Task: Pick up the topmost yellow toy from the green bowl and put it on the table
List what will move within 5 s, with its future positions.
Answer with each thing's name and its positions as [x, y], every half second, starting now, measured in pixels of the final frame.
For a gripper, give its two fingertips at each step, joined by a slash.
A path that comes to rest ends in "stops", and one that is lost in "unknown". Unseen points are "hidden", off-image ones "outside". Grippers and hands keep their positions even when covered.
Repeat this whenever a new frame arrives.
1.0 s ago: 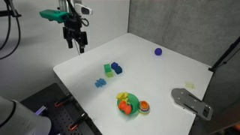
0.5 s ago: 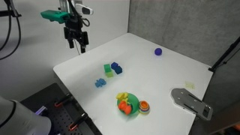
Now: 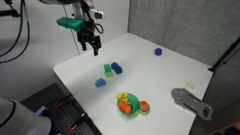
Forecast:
yellow toy: [122, 96] [122, 96] [122, 96] [122, 96] [122, 97] [122, 98] [122, 96] [122, 93] [119, 86] [112, 82] [100, 92]
gripper: [96, 56]/[85, 51] [112, 67]/[101, 61] [124, 78]/[113, 73] [129, 89]/[118, 83] [129, 98]/[119, 91] [128, 99]/[119, 93] [124, 98]/[118, 94] [124, 95]/[121, 93] [123, 84]/[120, 83] [117, 76]/[112, 75] [117, 71]/[107, 68]

